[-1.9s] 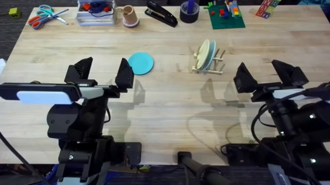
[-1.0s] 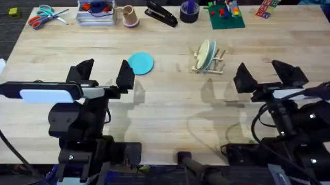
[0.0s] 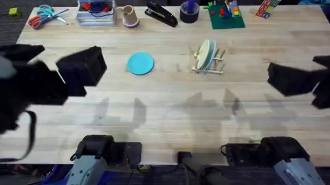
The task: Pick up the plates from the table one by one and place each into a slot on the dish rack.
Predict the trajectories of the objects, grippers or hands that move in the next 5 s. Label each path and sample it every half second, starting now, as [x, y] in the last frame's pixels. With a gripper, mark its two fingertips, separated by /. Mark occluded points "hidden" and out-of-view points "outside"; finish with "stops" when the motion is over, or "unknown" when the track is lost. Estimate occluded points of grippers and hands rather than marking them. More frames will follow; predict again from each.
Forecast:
left gripper: [44, 48]/[100, 48] [83, 38]/[107, 43] [93, 39]/[100, 43] [92, 41]/[94, 43] [98, 44]/[100, 46] [109, 49]/[111, 51] [120, 54]/[122, 55] [125, 59]/[126, 59] [127, 60]/[129, 61] [130, 63]/[132, 62] [131, 63]/[133, 63]
right gripper: [270, 64]/[313, 59] [276, 48]/[308, 46] [280, 42]/[308, 41] [280, 41]/[309, 40] [280, 41]/[309, 40] [280, 41]/[309, 40] [280, 41]/[309, 40] [280, 41]/[309, 40] [280, 41]/[309, 40] [280, 41]/[309, 40] [261, 39]/[287, 40]

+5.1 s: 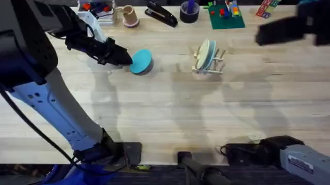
turquoise plate: [140, 61] [140, 61] [140, 61] [140, 61] [140, 61] [140, 61] [140, 61] [139, 60] [138, 60] [139, 61] [147, 57]
left gripper: [131, 63]/[133, 63] [131, 63]/[133, 63] [131, 63]/[133, 63] [131, 63]/[133, 63] [131, 63]/[133, 63] [131, 63]/[133, 63] [131, 63]/[132, 63] [131, 63]/[132, 62] [130, 63]/[132, 62] [128, 64]/[130, 64] [123, 59]/[124, 59]
right gripper: [256, 39]/[281, 40] [205, 39]/[226, 38] [159, 41]/[178, 39] [140, 48]/[158, 48] [133, 49]/[150, 50] [129, 51]/[146, 53] [131, 52]/[144, 55] [135, 53]/[143, 55] [138, 55]/[142, 56] [139, 55]/[143, 56] [146, 51]/[149, 52]

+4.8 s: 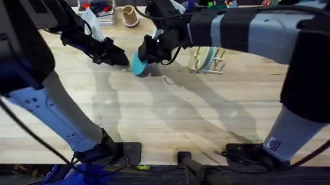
turquoise plate: [140, 61] [157, 50] [191, 36] [217, 31] [226, 35] [233, 35] [241, 41] [240, 41] stops
left gripper: [127, 64]/[129, 64] [115, 51]/[117, 51] [104, 50]/[105, 50] [93, 48]/[104, 51] [89, 47]/[114, 52] stops
right gripper: [140, 55]/[143, 57] [155, 45]/[158, 46] [189, 32]/[193, 33] [214, 27]/[219, 28] [222, 32]/[227, 33] [228, 31]/[233, 32] [237, 35]/[242, 36] stops

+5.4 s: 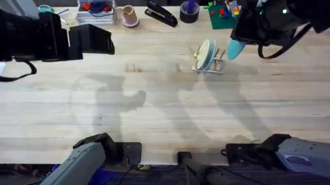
turquoise plate: [238, 42] [235, 42] [233, 42] [229, 42] [227, 43] [225, 44] [223, 45] [221, 48] [219, 50] [218, 52] [217, 53]
right gripper: [235, 36]/[240, 38] [232, 36]/[237, 38] [229, 36]/[234, 38] [226, 36]/[231, 38] [224, 36]/[228, 38] [222, 39]/[226, 40] [220, 39]/[225, 41] [218, 43]/[223, 44] [217, 45]/[221, 46] [216, 46]/[220, 47] [214, 47]/[219, 48]

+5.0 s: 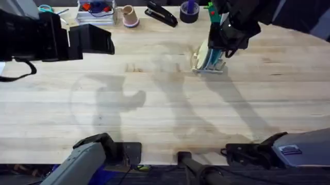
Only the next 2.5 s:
right gripper: [214, 47]/[219, 48] [213, 48]/[218, 49] [210, 49]/[220, 50] [208, 49]/[222, 51] [207, 47]/[224, 49] [210, 40]/[228, 43]

